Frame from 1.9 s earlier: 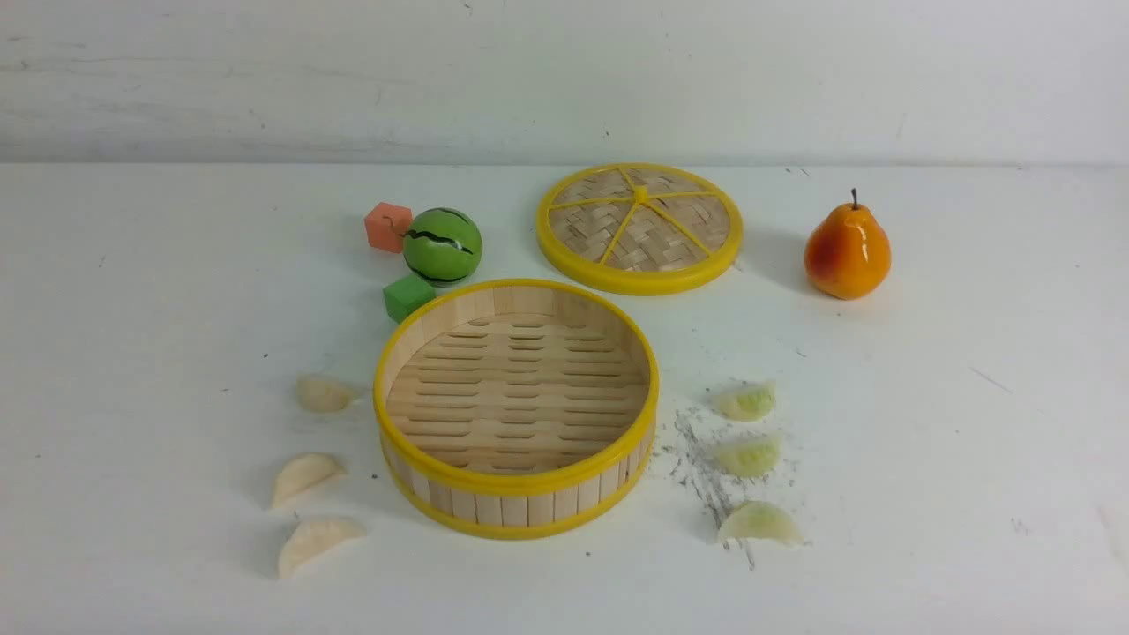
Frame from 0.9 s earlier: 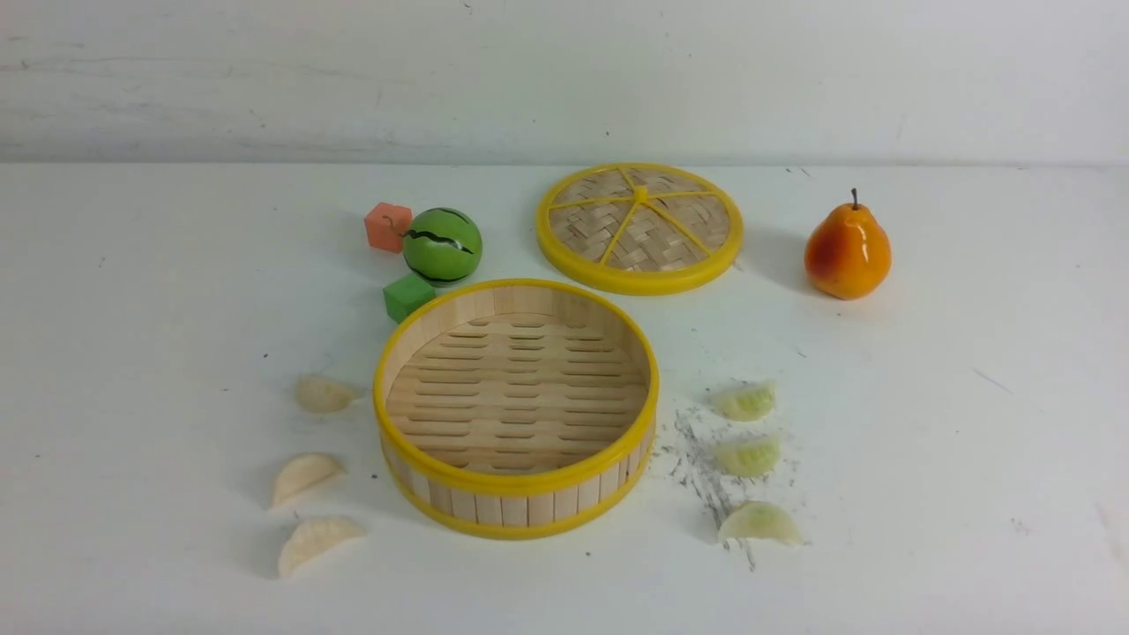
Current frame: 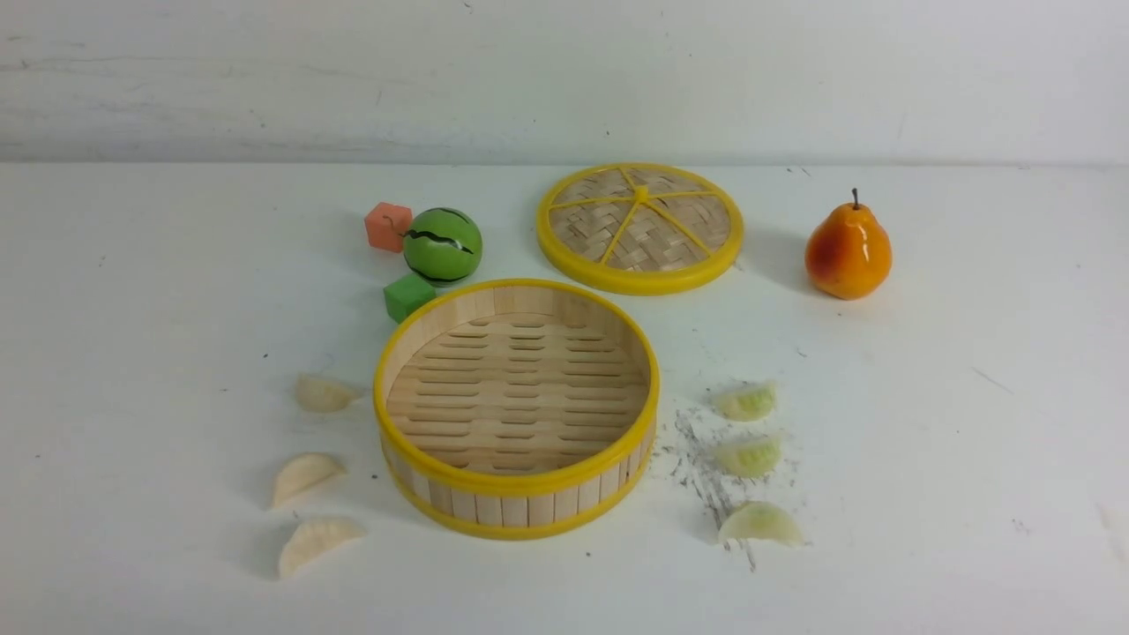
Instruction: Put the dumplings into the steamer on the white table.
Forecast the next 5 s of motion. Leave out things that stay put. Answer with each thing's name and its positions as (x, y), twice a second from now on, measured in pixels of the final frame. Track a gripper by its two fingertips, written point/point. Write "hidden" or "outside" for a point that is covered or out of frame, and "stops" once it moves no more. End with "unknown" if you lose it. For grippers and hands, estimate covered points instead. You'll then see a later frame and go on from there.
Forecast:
robot's right gripper: outside outside outside (1105, 476)/(1108, 476) (979, 530)/(981, 530) (958, 539)/(960, 538) stops

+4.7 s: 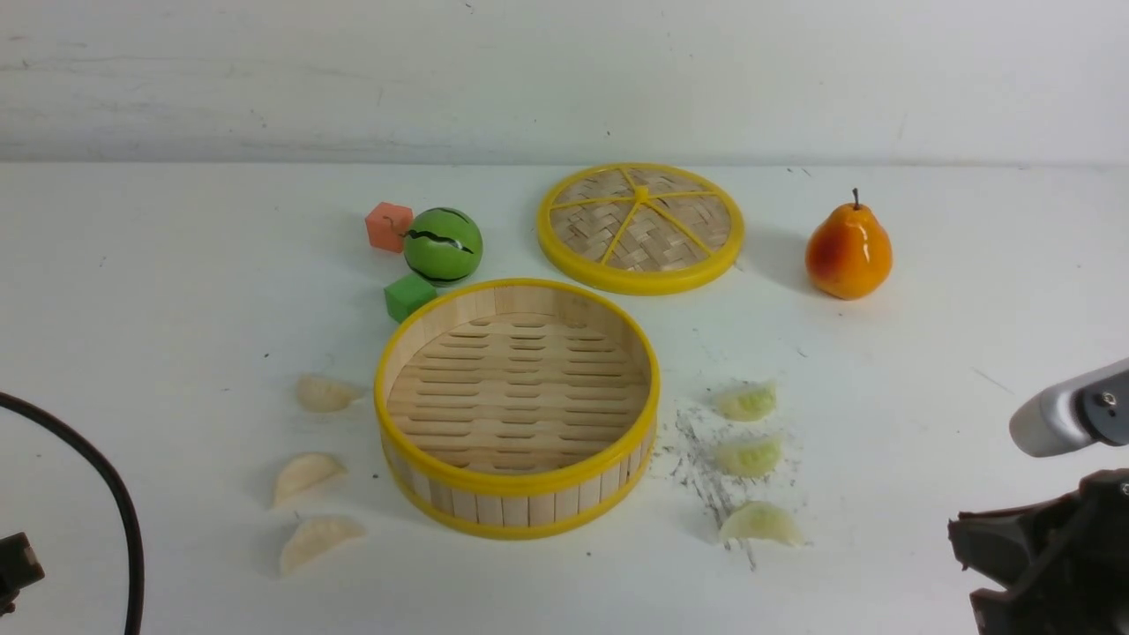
white dumpling: (319, 542) (319, 542) (319, 542) (319, 542) (320, 542) (338, 509) (411, 358) (462, 342) (469, 355) stops
robot's left gripper: outside outside (84, 600)/(85, 600) (256, 524)/(267, 525) (310, 503)/(347, 530) (319, 529)/(340, 538) (429, 303)/(452, 303) (455, 334)/(476, 335) (425, 304)/(476, 308) (249, 386)/(296, 399) (294, 457)/(322, 476)
robot's right gripper: (952, 540)/(959, 537) (952, 547)/(956, 546) (937, 559)/(938, 559) (932, 546)/(933, 546) (929, 546)/(930, 546) (929, 547)/(931, 546) (928, 538)/(931, 536) (931, 537)/(935, 535) (932, 544)/(938, 541) (932, 553)/(940, 549) (931, 555)/(941, 550)

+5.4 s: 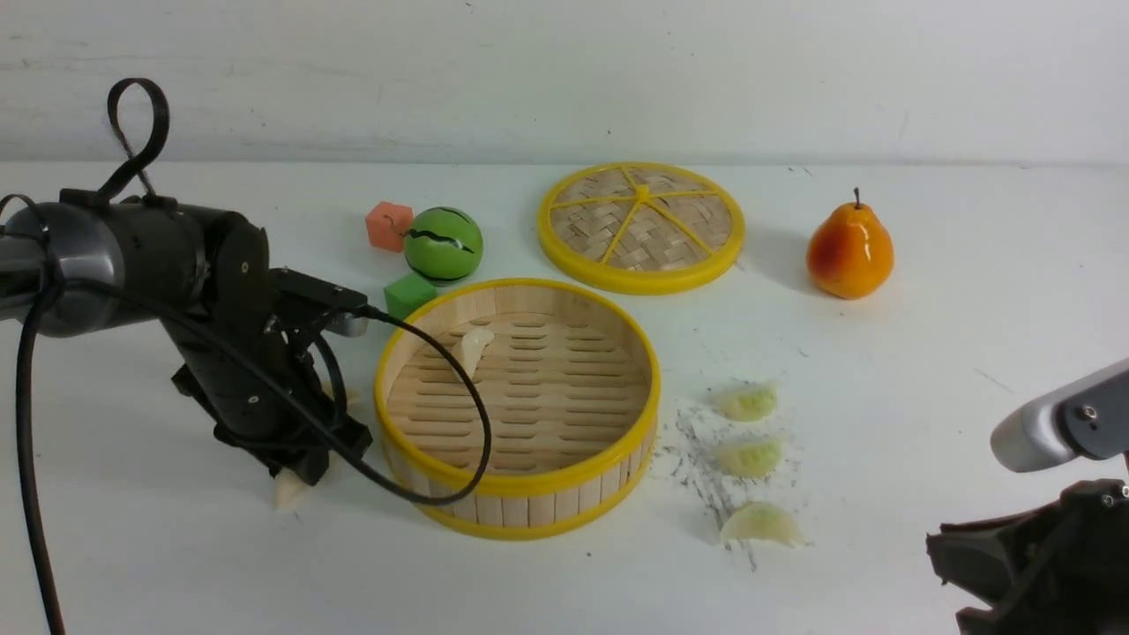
white dumpling: (300, 480) (377, 438) (454, 395) (515, 362) stops
white dumpling: (326, 393) (326, 393) (326, 393) (326, 393) (326, 393) (326, 393) (326, 394) (320, 388) (337, 356) (504, 362) (570, 367)
robot's left gripper: (294, 462)/(320, 473) (319, 318)/(350, 318) (511, 325)/(539, 323) (511, 351)/(541, 349) (355, 184)/(409, 184) (269, 370)/(315, 349) (293, 390)/(332, 367) (303, 389)/(321, 383) (328, 274)/(341, 272) (588, 325)/(598, 333) (586, 346)/(597, 358)

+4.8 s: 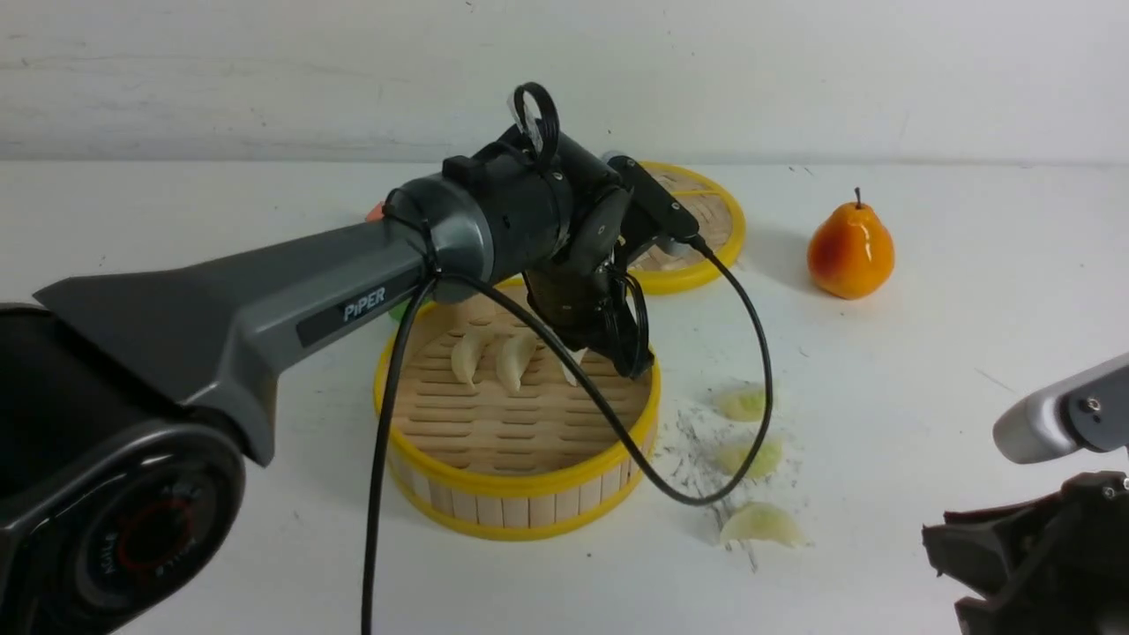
green dumpling: (760, 524) (760, 524) (760, 524) (760, 524) (760, 524) (766, 536) (590, 466) (477, 434) (465, 439) stops
robot's left gripper: (597, 326)/(605, 335) (560, 314)/(598, 343) (426, 35)/(426, 35) (54, 271)/(54, 271) outside outside outside outside outside outside outside
robot's right gripper: (925, 546)/(946, 535) (924, 546)/(945, 536) (923, 579)/(945, 567) (851, 592)/(873, 568) (748, 541)/(768, 488) (741, 542)/(750, 517) (549, 350)/(574, 341) (454, 414)/(481, 407) (423, 430)/(480, 415) (715, 293)/(752, 251) (752, 445)/(756, 401)

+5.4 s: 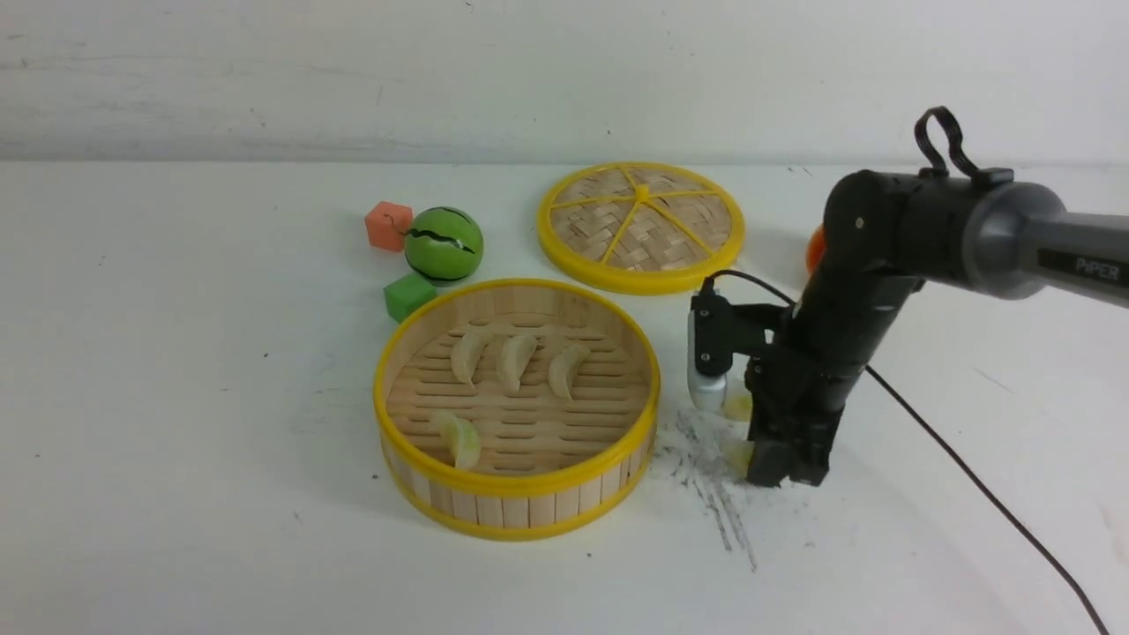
green dumpling: (757, 459) (699, 364) (523, 411) (519, 439) stops
green dumpling: (746, 402) (746, 402) (746, 402) (746, 402) (746, 402) (749, 403) (757, 381) (652, 384) (579, 421) (579, 437) (579, 437)
robot's right gripper: (756, 483)/(754, 461) (650, 321)/(669, 312) (489, 423)/(511, 413) (478, 409)/(530, 392) (760, 304)/(785, 268) (745, 411)/(746, 372) (743, 428)/(754, 413) (585, 324)/(606, 320) (550, 442)/(573, 432) (570, 341)/(611, 321) (913, 24)/(913, 24)

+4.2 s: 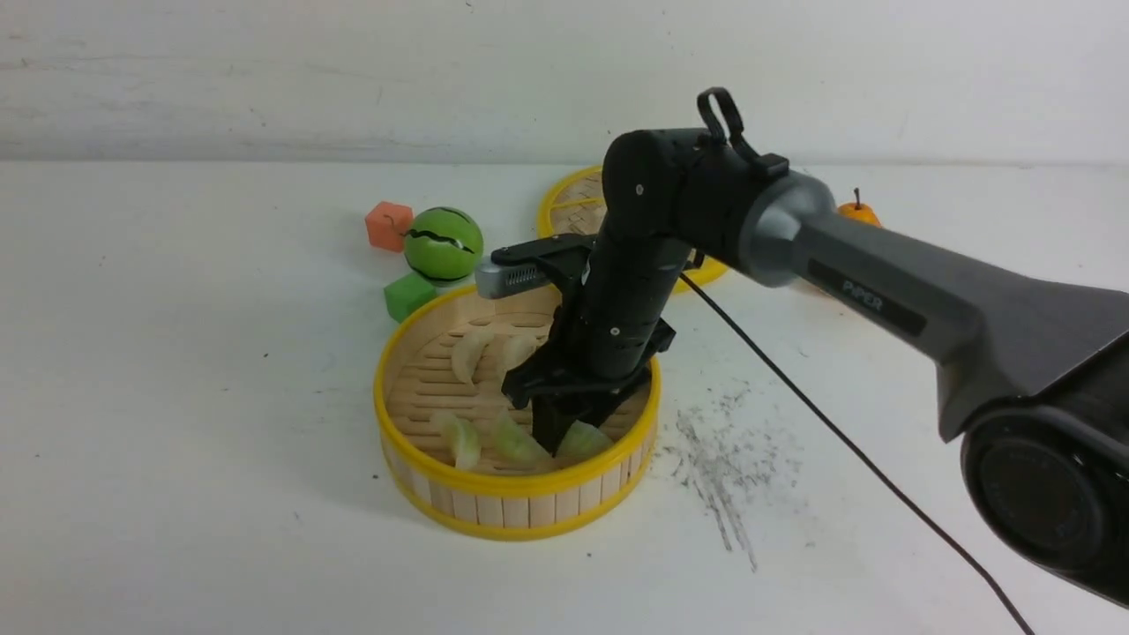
robot's right gripper: (539, 443)/(579, 426) (643, 172)/(664, 164) (1043, 102)/(1044, 101) (1086, 561)/(1087, 560) outside outside outside stops

